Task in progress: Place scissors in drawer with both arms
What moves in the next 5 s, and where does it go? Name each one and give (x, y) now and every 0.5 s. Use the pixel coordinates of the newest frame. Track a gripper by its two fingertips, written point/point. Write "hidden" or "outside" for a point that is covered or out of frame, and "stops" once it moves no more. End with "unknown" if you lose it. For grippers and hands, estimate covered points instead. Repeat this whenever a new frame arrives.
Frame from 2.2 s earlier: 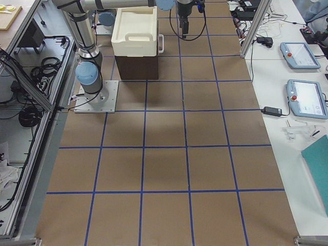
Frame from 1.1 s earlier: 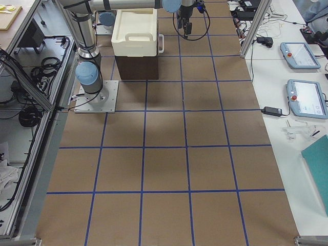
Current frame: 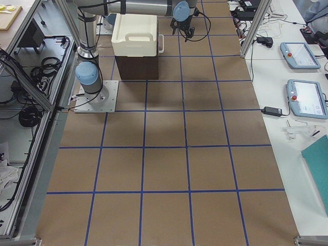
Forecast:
robot's left gripper: outside outside (192, 1)/(182, 3) (192, 5)/(183, 6) (193, 6)/(184, 7) (193, 8)/(184, 9) (193, 9)/(185, 10) (191, 10)/(187, 10) (193, 8)/(190, 8) (193, 5)/(190, 5) outside
robot's right gripper: (174, 35)/(185, 41) (170, 38)/(182, 44) (167, 41)/(180, 46) (167, 40)/(179, 44) (165, 40)/(177, 43) (163, 41)/(175, 45) (162, 43)/(174, 47) stops

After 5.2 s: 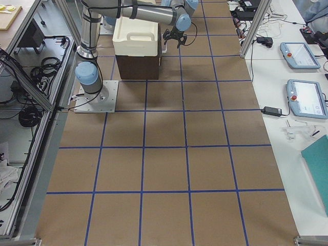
wooden drawer with white handle: (143, 47) (145, 46) (147, 46) (150, 46) (153, 46) (156, 46) (159, 46) (162, 47) (165, 47) stops
robot's right gripper: (165, 45)/(177, 48) (168, 45)/(179, 47) (169, 46)/(181, 48) (172, 45)/(184, 47) (175, 46)/(187, 48) (177, 46)/(189, 47) (181, 46)/(193, 47) (184, 46)/(196, 47) (187, 46)/(199, 45) stops

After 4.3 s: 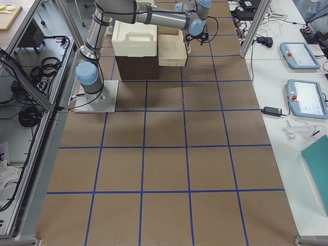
orange-handled scissors: hidden hidden hidden hidden hidden hidden hidden (177, 26) (173, 31) (170, 35) (170, 39)
robot's left gripper: outside outside outside outside (192, 1)/(188, 1) (191, 7)/(187, 7) (185, 18)/(181, 18) (180, 26)/(175, 26) (175, 32)/(170, 32) (171, 36)/(167, 36) (174, 34)/(165, 34)
robot's right gripper: (188, 46)/(201, 45) (189, 46)/(201, 45) (189, 44)/(202, 43) (191, 39)/(205, 40) (194, 35)/(207, 39) (194, 34)/(205, 41) (191, 34)/(199, 43) (189, 32)/(194, 42) (187, 28)/(189, 38) (185, 27)/(187, 37) (184, 27)/(186, 38)

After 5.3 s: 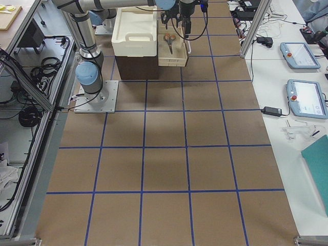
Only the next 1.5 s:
robot's left gripper: (177, 27)/(167, 29) (185, 6)/(178, 12) outside/(183, 2) outside

